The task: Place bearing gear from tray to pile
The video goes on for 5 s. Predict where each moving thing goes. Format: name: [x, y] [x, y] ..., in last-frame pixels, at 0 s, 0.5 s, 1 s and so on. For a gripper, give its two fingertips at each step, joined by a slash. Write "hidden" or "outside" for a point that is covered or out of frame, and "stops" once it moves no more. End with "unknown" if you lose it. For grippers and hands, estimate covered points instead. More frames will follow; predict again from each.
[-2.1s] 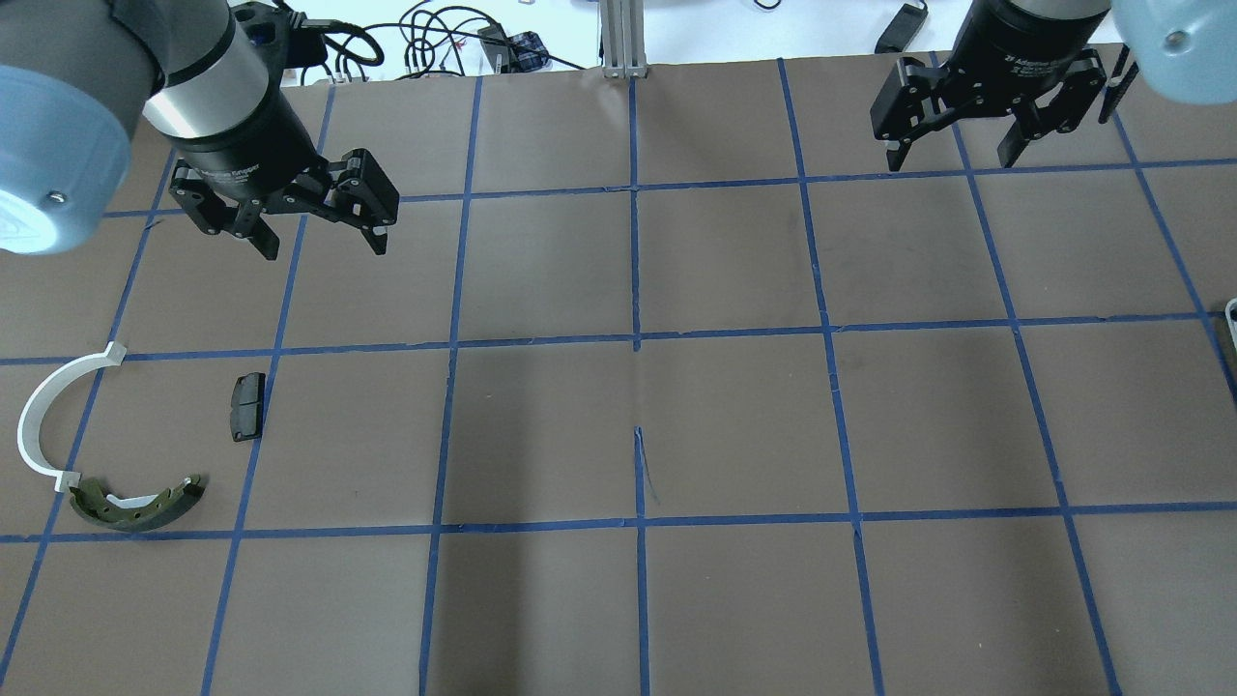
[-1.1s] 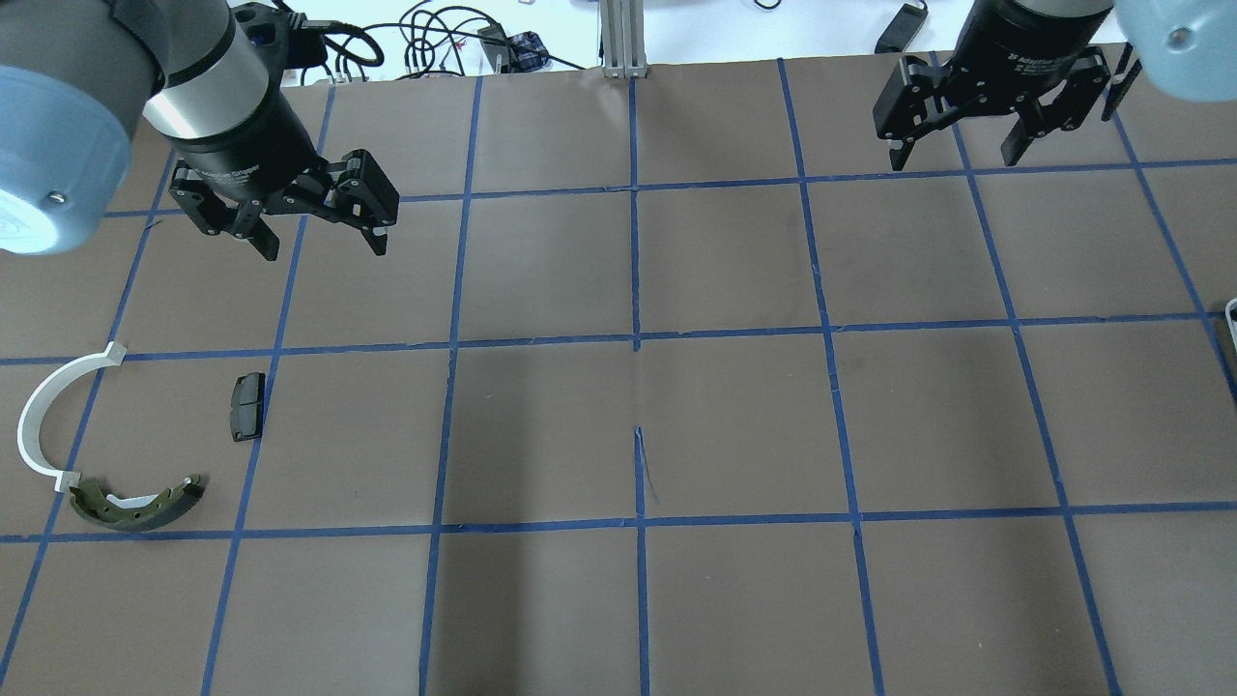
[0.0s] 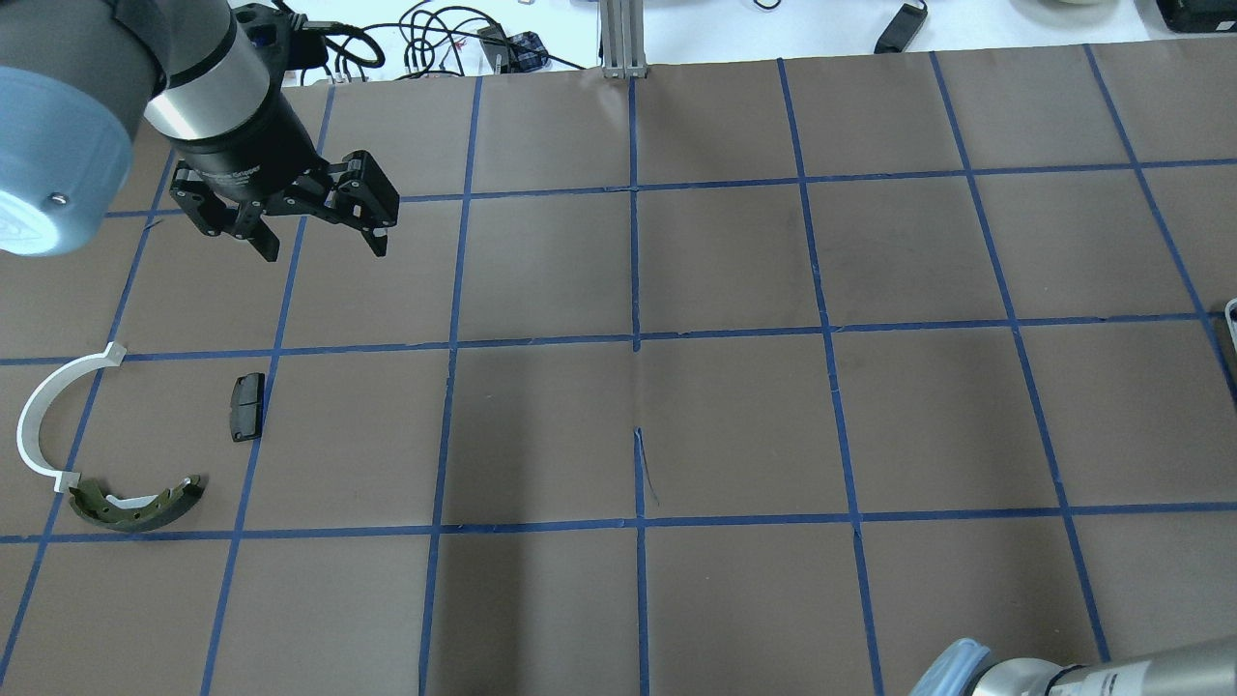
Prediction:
small black bearing gear: hidden hidden hidden hidden hidden hidden [1089, 317] [918, 320] [692, 337] [637, 344] [630, 349]
robot's right gripper: outside outside outside outside outside outside [1065, 317]/[1077, 317] [795, 322]/[807, 324] [650, 337]/[661, 340] [642, 322]/[683, 332] [750, 250]/[827, 259]

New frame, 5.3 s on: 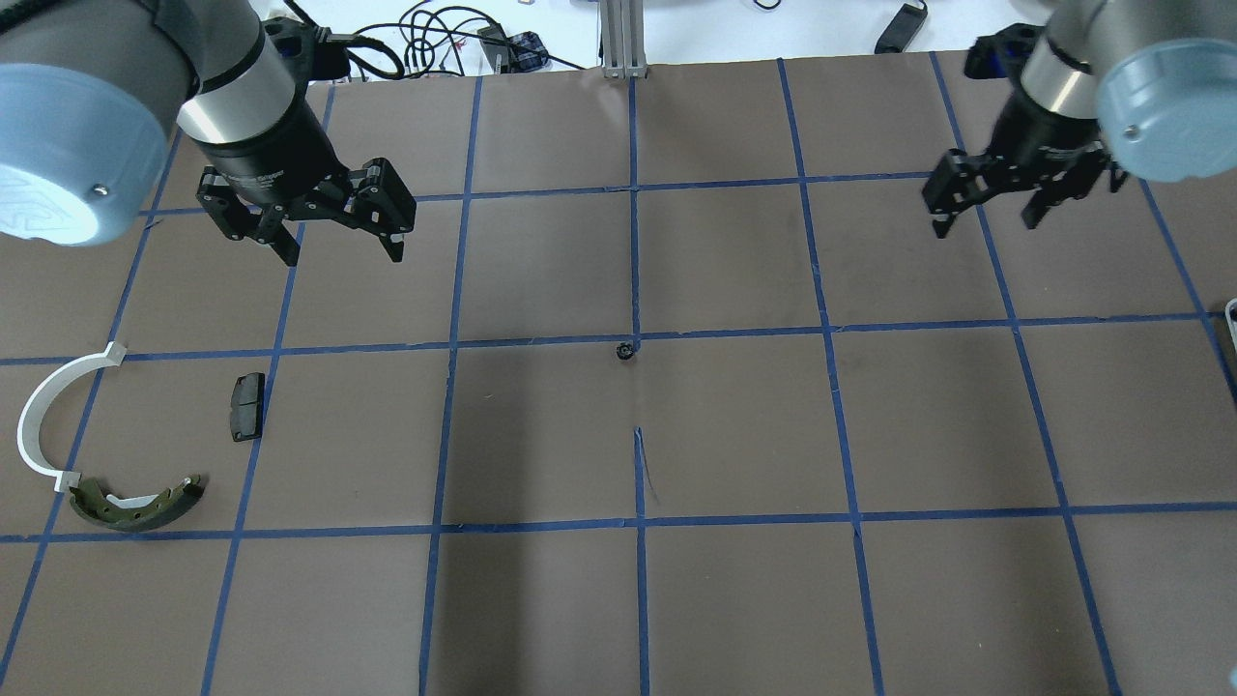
small black bearing gear: [624, 352] [624, 352] [624, 352] [624, 352] [624, 352] [610, 346] [569, 329] [529, 311] [411, 322] [283, 337] [209, 349]
robot's left gripper: [303, 257]/[398, 252] [481, 290]/[562, 283] [558, 336]/[632, 326] [562, 344]/[631, 336] [583, 351]/[648, 340] [599, 357]/[651, 345] [617, 348]/[634, 344] [540, 315]/[557, 313] [361, 305]/[379, 304] [239, 329]/[257, 329] [190, 353]/[207, 354]
robot's right gripper: [933, 229]/[1017, 222] [1165, 251]/outside outside outside outside outside outside outside outside outside outside

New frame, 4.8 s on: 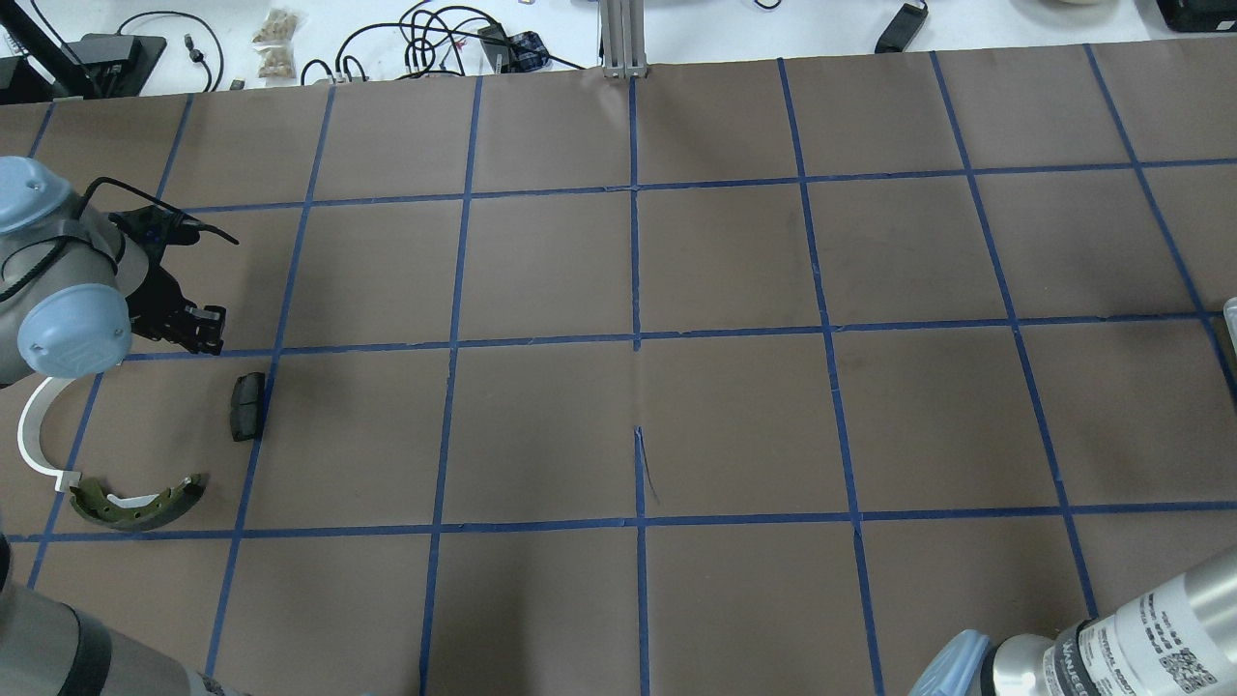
robot's left gripper: [201, 345]/[218, 346] [181, 361]/[205, 362] [175, 332]/[240, 332] [217, 302]/[288, 300] [242, 292]/[317, 291] [250, 300]/[327, 295] [288, 302]/[360, 290] [393, 265]/[464, 260] [529, 241]/[597, 244] [595, 240]/[659, 239] [611, 265]/[669, 263]
robot's right gripper: outside [1235, 288]/outside [1005, 270]/[1021, 268] [748, 296]/[765, 297] [636, 326]/[652, 327] [613, 297]/[674, 305] [713, 167]/[806, 175] [849, 202]/[954, 200] [858, 189]/[965, 187] stops

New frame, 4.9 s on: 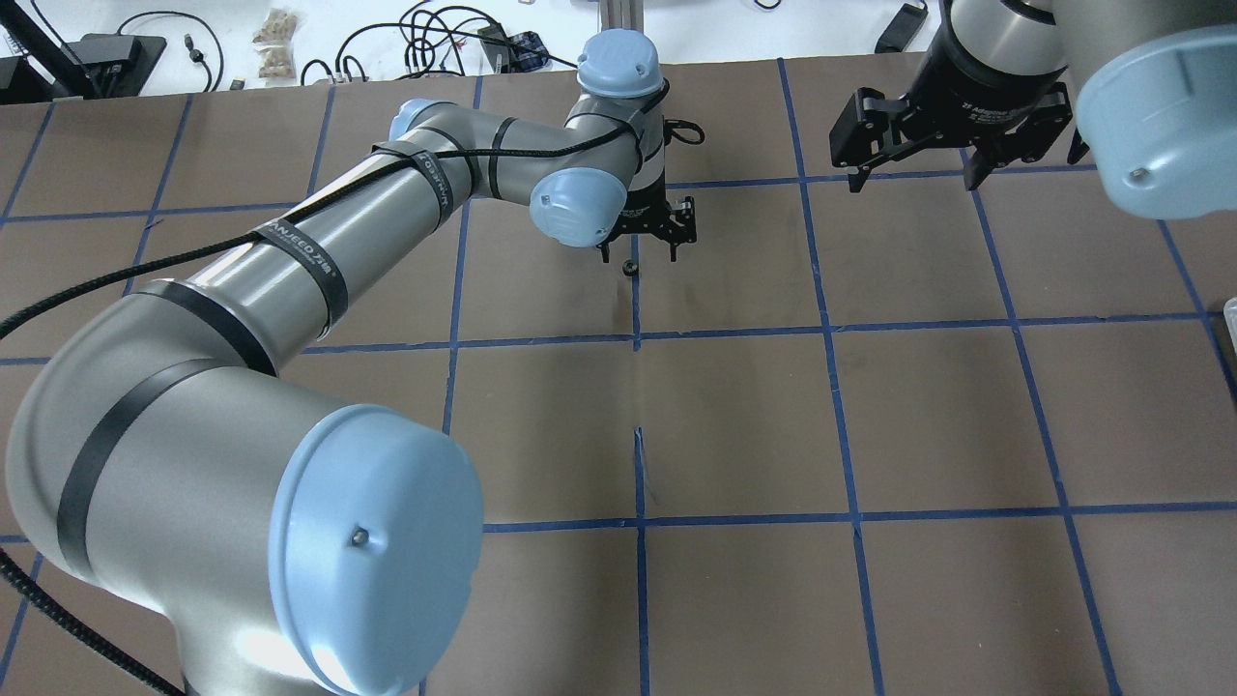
small black bearing gear: [630, 269] [619, 262] [608, 255] [597, 248] [443, 254] [289, 264] [192, 312] [177, 353] [181, 360] [186, 367] [188, 369]
robot's left gripper: [611, 263]/[669, 262] [616, 270]/[661, 270] [629, 275]/[644, 275] [591, 254]/[606, 253] [441, 235]/[457, 236] [277, 264]/[292, 267] [170, 315]/[183, 318] [167, 355]/[179, 358] [170, 366]/[187, 369] [156, 333]/[208, 339] [238, 265]/[306, 267]

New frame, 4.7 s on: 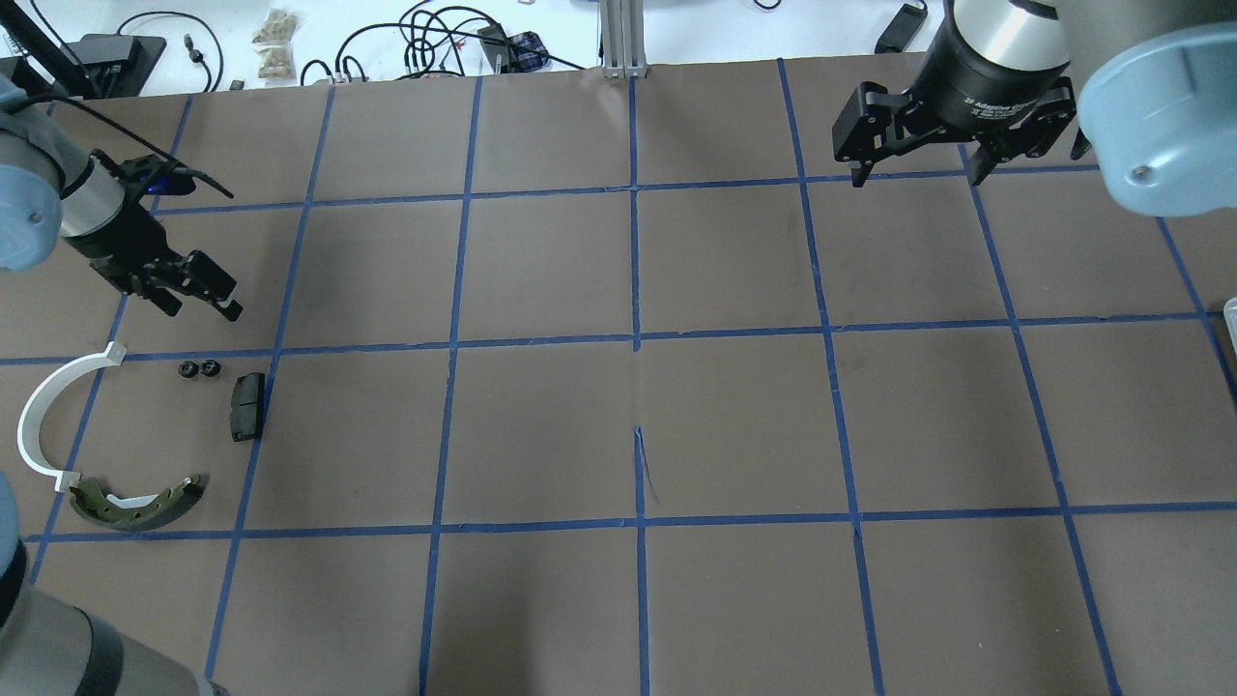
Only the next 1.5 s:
robot's left gripper: [177, 311]/[233, 316] [263, 246]/[337, 247] [325, 198]/[416, 207] [321, 200]/[417, 210]

